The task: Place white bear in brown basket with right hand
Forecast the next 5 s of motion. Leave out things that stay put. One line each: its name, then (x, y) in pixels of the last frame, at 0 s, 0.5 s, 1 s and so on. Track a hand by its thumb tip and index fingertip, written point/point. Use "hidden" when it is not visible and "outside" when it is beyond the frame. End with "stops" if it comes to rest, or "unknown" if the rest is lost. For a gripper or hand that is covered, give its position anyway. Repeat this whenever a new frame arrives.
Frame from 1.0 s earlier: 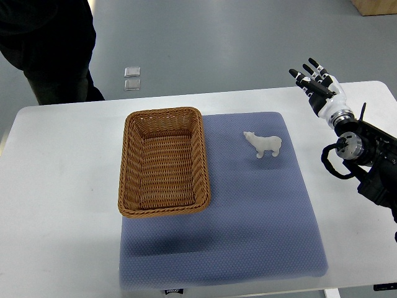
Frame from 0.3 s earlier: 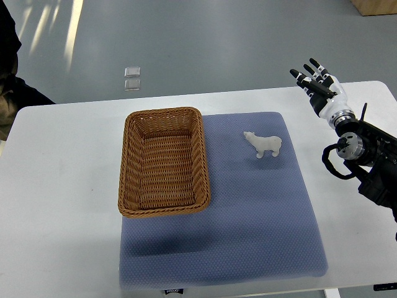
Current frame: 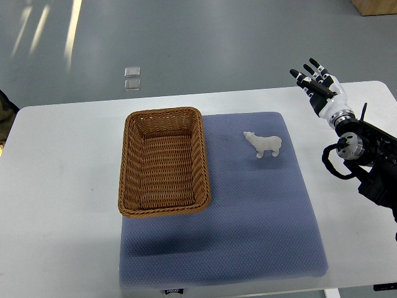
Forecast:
white toy bear: (264, 144) (264, 144) (264, 144) (264, 144) (264, 144) (264, 144) (264, 144) (264, 144) (258, 121) (213, 107) (173, 126)
black and white robot hand: (292, 71)/(311, 60) (292, 70)/(311, 58) (288, 73)/(306, 57) (274, 104)/(281, 69) (269, 138)/(258, 99) (271, 154)/(254, 117) (271, 158)/(255, 130) (274, 154)/(259, 134) (265, 130)/(254, 112) (221, 115)/(210, 97) (182, 132)/(168, 116)

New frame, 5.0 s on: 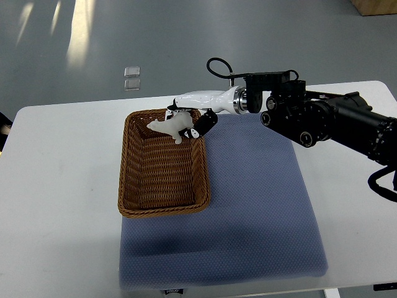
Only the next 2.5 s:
white toy bear: (171, 127) (169, 141) (171, 154) stops
black and white robot hand: (181, 133)/(167, 117) (182, 132)/(159, 107) (190, 127)/(159, 90) (229, 91)/(231, 56) (266, 79)/(284, 59) (272, 81)/(290, 66)

